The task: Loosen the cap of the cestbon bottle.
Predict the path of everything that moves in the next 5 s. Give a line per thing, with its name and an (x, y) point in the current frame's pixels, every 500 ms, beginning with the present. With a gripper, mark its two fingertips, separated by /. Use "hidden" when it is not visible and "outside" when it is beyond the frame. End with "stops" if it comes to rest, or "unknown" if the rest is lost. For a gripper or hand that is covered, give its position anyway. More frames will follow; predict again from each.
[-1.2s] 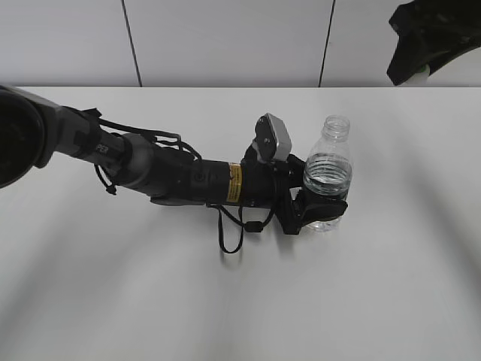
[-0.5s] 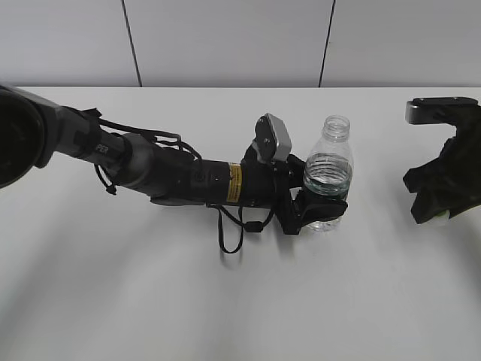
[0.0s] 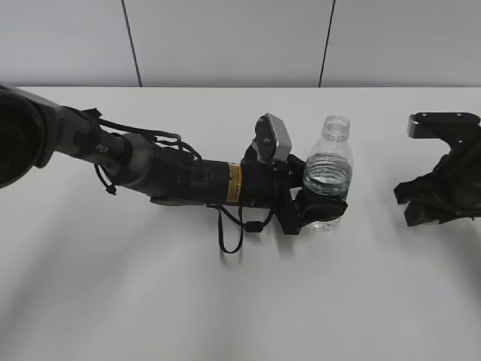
robot's left gripper: (336, 178)/(348, 203) (336, 178)/(348, 203) (336, 178)/(348, 203) (336, 177)/(348, 204) (326, 185)/(341, 218) (313, 196)/(323, 228) (283, 161)/(294, 191) (234, 86)/(260, 110) (160, 88)/(195, 115) (59, 125)/(112, 137) outside
robot's right gripper: (409, 227)/(429, 226) (406, 238)/(427, 237) (403, 238)/(429, 237) (402, 213)/(438, 213) (410, 189)/(447, 190) (411, 192)/(448, 193) (411, 191)/(449, 192) (434, 178)/(475, 178) outside outside outside

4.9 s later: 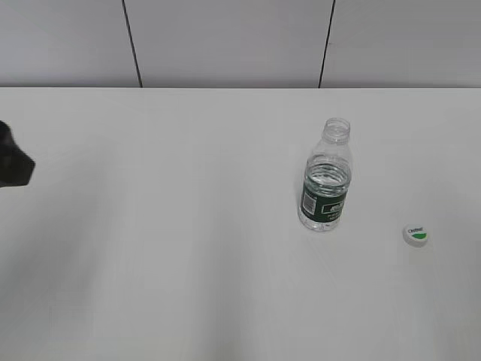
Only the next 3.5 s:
robot's left gripper: outside/(33, 170) outside stops

